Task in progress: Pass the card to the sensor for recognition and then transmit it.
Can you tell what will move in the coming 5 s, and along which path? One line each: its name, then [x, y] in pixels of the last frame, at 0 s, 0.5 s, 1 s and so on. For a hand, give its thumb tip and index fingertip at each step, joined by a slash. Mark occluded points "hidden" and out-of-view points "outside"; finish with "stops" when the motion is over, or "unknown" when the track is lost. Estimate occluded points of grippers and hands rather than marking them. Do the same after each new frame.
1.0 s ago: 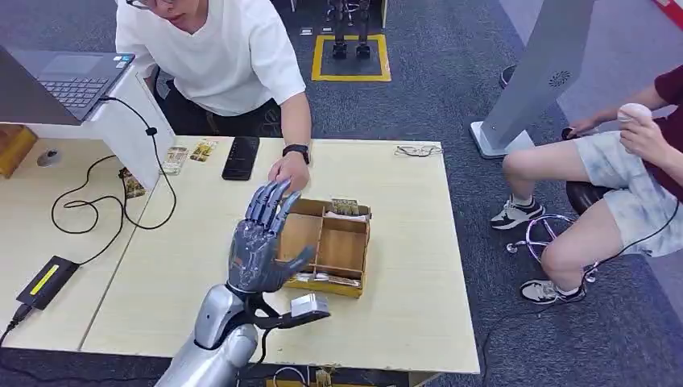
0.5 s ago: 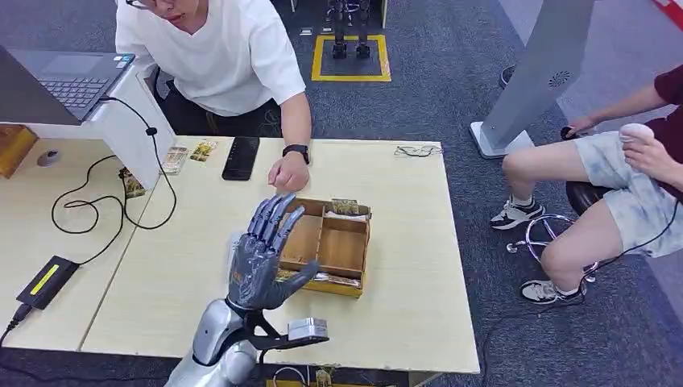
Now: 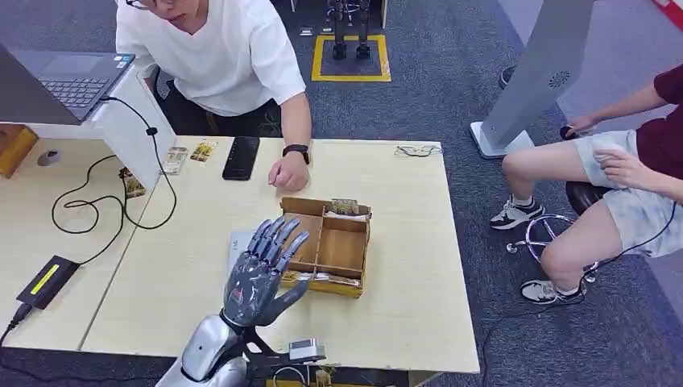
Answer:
five-fingered robot hand: [307, 280]/[306, 233] [290, 280]/[294, 234] [273, 279]/[281, 235] [278, 285]/[289, 243] [284, 291]/[301, 251] [286, 296]/[305, 256] [282, 298]/[297, 256] [279, 293]/[291, 253] [280, 285]/[289, 251] [280, 285]/[288, 260] [280, 284]/[286, 269]
operator's right-side hand with white controller: [610, 151]/[594, 153] [607, 158]/[591, 162] [604, 165]/[589, 171] [607, 160]/[592, 165] [605, 161]/[589, 166] [597, 167]/[582, 172] [594, 170]/[579, 176] [595, 171]/[581, 177] [596, 170]/[582, 176] [600, 158]/[585, 164] [605, 147]/[588, 153]

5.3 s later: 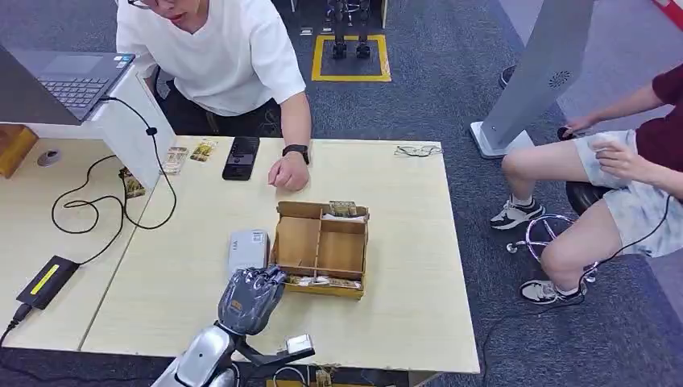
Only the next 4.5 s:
small gold card: [282, 278] [280, 259] [280, 221] [285, 182] [290, 142] [292, 140] hidden [188, 154] [181, 156] [175, 157]
five-fingered robot hand: [281, 283]/[285, 275] [272, 255]/[274, 245] [271, 215]/[273, 204] [277, 173]/[278, 162] [284, 132]/[283, 120] [285, 131]/[287, 120] [285, 136]/[283, 120] [291, 150]/[274, 115] [287, 160]/[257, 111] [284, 171]/[240, 107]
human hand with wristwatch: [270, 181]/[276, 186] [269, 181]/[275, 186] [273, 175]/[280, 181] [291, 162]/[286, 175] [308, 149]/[292, 169] [301, 148]/[293, 164] [269, 159]/[277, 165] [202, 145]/[195, 149] [195, 145]/[188, 148] [189, 145]/[181, 148]
operator's right-side hand with white controller: [607, 140]/[590, 145] [619, 106]/[603, 113] [601, 75]/[586, 81] [576, 66]/[561, 73] [552, 58]/[537, 64] [550, 62]/[534, 69] [556, 64]/[538, 69] [585, 60]/[568, 65] [629, 81]/[613, 88] [672, 102]/[657, 112]

